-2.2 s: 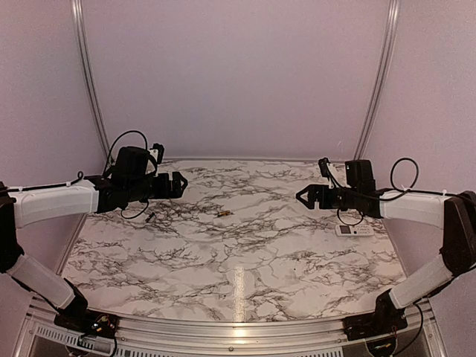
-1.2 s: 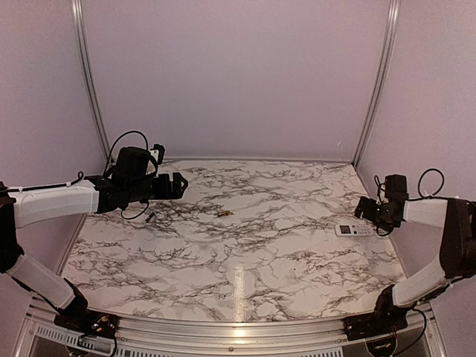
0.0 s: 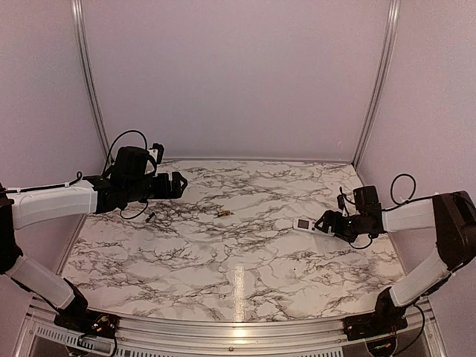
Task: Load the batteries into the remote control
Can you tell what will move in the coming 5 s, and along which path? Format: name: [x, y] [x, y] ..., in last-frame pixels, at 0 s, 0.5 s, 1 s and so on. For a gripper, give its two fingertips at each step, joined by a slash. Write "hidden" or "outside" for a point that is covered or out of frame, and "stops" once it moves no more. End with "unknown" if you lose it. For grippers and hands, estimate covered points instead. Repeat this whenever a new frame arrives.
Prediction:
white remote control: [312, 228] [297, 227] [290, 227] [288, 227] [287, 227] [279, 224] [252, 185] [231, 173] [223, 170] [224, 166] [225, 167]
white battery cover: hidden hidden hidden hidden hidden hidden hidden [234, 190] [227, 188] [227, 184] [227, 184]
left gripper: [187, 182]/[186, 179] [188, 178]/[187, 176] [189, 174]/[188, 171] [189, 147]/[188, 145] [196, 138]/[194, 137] [196, 166]/[195, 164] [190, 171]/[189, 169] [214, 182]/[212, 179] [232, 186]/[227, 183] [234, 183]/[229, 180] [235, 183]/[228, 181]
right gripper: [315, 227]/[319, 222] [296, 228]/[298, 221] [286, 226]/[282, 220] [278, 234]/[271, 224] [274, 229]/[266, 220] [266, 221]/[262, 214] [238, 171]/[242, 168] [219, 155]/[223, 153] [213, 152]/[217, 150] [213, 151]/[218, 149] [218, 153]/[223, 150]

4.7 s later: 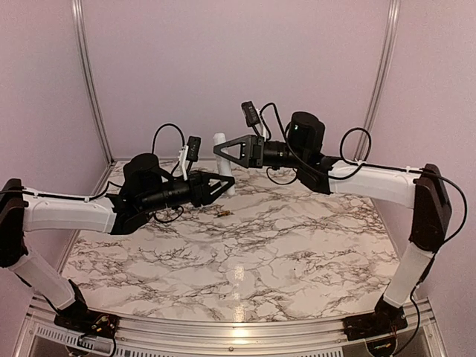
white remote control: [225, 164] [226, 170] [235, 175] [234, 173] [249, 182] [247, 198] [245, 215] [243, 230] [240, 231] stops
white battery cover: [228, 182] [227, 187] [233, 191] [233, 189] [246, 198] [246, 214] [244, 231] [243, 246] [240, 248] hidden hidden
left gripper: [235, 181]/[230, 178] [235, 186]/[227, 183] [243, 192]/[231, 187] [243, 188]/[231, 185] [241, 192]/[218, 177] [241, 213]/[223, 197] [241, 234]/[229, 219] [242, 253]/[234, 238] [242, 254]/[235, 240] stops
right gripper: [213, 150]/[219, 148] [222, 155]/[227, 152] [226, 160]/[232, 157] [227, 161]/[232, 158] [243, 172]/[247, 168] [241, 188]/[246, 185] [239, 204]/[244, 201] [236, 218]/[242, 215] [234, 220]/[239, 217] stops

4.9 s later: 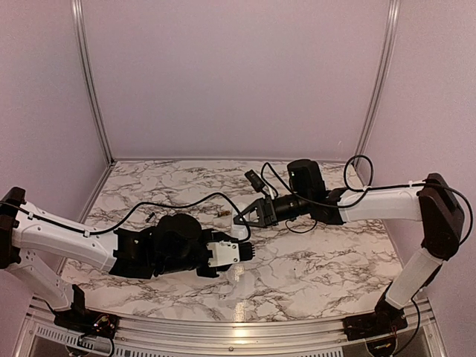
white remote control: [239, 232] [238, 232] [240, 231] [245, 231] [245, 233] [244, 234] [243, 235] [243, 233] [246, 233] [253, 233] [260, 231]
white battery cover: hidden hidden hidden hidden hidden hidden hidden hidden hidden [254, 292] [266, 303]
left gripper: [242, 253]/[236, 242] [241, 254]/[235, 242] [242, 252]/[236, 242] [243, 251]/[237, 241] [244, 252]/[238, 242] [245, 253]/[239, 242] [245, 253]/[239, 242] [244, 251]/[238, 240] [243, 249]/[236, 235] [233, 228]/[225, 217] [218, 202]/[213, 199]
right gripper: [233, 221]/[238, 218] [232, 222]/[237, 219] [234, 219]/[239, 216] [239, 218]/[244, 215] [239, 219]/[244, 216] [239, 221]/[244, 218] [237, 223]/[242, 220] [237, 220]/[242, 217] [240, 219]/[246, 216] [248, 220]/[253, 217] [256, 219]/[260, 216]

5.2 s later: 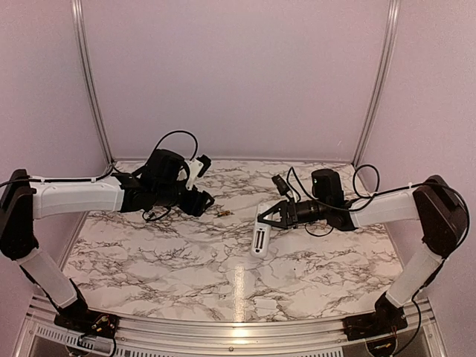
white remote control: [262, 231] [264, 236] [264, 237] [264, 238] [264, 238] [267, 236] [271, 234] [271, 232] [267, 230] [262, 226] [257, 222]
black battery: [150, 217] [150, 217] [150, 217] [150, 217] [150, 217] [170, 227] [197, 241] [216, 237] [230, 219] [237, 219] [243, 221]
left gripper: [214, 201]/[210, 198] [191, 207]/[188, 205] [193, 208]/[190, 207] [173, 213]/[170, 211] [153, 219]/[150, 216] [172, 229]/[169, 226] [198, 242]/[196, 239] [218, 237]/[216, 235] [232, 219]/[230, 216] [240, 218]/[238, 215] [247, 218]/[245, 215]
right gripper: [257, 219]/[262, 216] [259, 225]/[263, 222] [259, 226]/[263, 223] [259, 226]/[263, 223] [259, 227]/[263, 224] [263, 225]/[267, 222] [268, 223]/[272, 220] [269, 221]/[273, 218] [266, 219]/[272, 216] [262, 214]/[267, 211] [257, 209]/[263, 207]

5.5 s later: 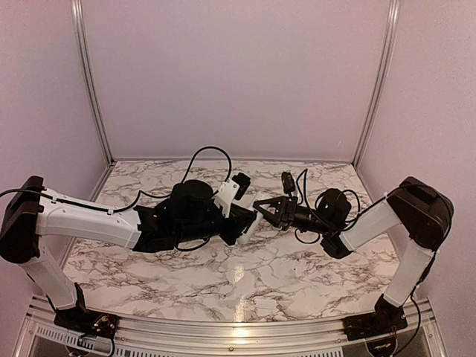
white remote control: [252, 219] [252, 217] [252, 214] [251, 213] [251, 211] [251, 208] [249, 213] [243, 223] [240, 228] stops
black battery: [249, 222] [249, 221] [249, 219] [248, 219] [246, 217] [246, 215] [243, 221] [237, 231] [235, 236] stops
left gripper: [254, 219]/[251, 216] [254, 218]/[251, 215] [254, 216]/[251, 213] [253, 215]/[250, 213] [255, 218]/[247, 211] [252, 214]/[236, 200] [235, 212]/[227, 193] [236, 227]/[229, 207] [239, 233]/[232, 214] [240, 236]/[233, 217] [240, 236]/[234, 218]
right gripper: [253, 205]/[259, 202] [253, 203]/[259, 201] [253, 201]/[259, 198] [253, 198]/[259, 196] [252, 196]/[258, 194] [252, 194]/[258, 191] [250, 200]/[255, 197] [243, 209]/[249, 206] [242, 213]/[248, 210] stops

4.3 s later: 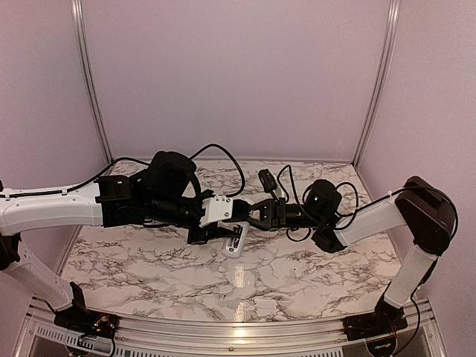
white remote control: [239, 229] [237, 229] [236, 229] [236, 231] [237, 231] [239, 228] [243, 223] [247, 218] [253, 210] [256, 207] [255, 206]
black battery: [234, 237] [232, 238] [231, 238] [232, 241] [233, 241] [235, 238] hidden [244, 228] [248, 221] stops
left gripper: [239, 235]/[233, 216] [240, 237]/[234, 218] [240, 235]/[234, 219] [240, 234]/[234, 222] [241, 234]/[235, 222] [241, 234]/[236, 222] [244, 235]/[238, 225] [242, 230]/[235, 211] [241, 221]/[230, 197] [248, 225]/[239, 207] [253, 227]/[247, 217]
right gripper: [242, 214]/[248, 211] [239, 213]/[245, 210] [238, 213]/[243, 210] [236, 215]/[242, 212] [237, 215]/[243, 212] [238, 213]/[244, 210] [240, 209]/[246, 206] [243, 205]/[249, 202] [251, 198]/[257, 195] stops

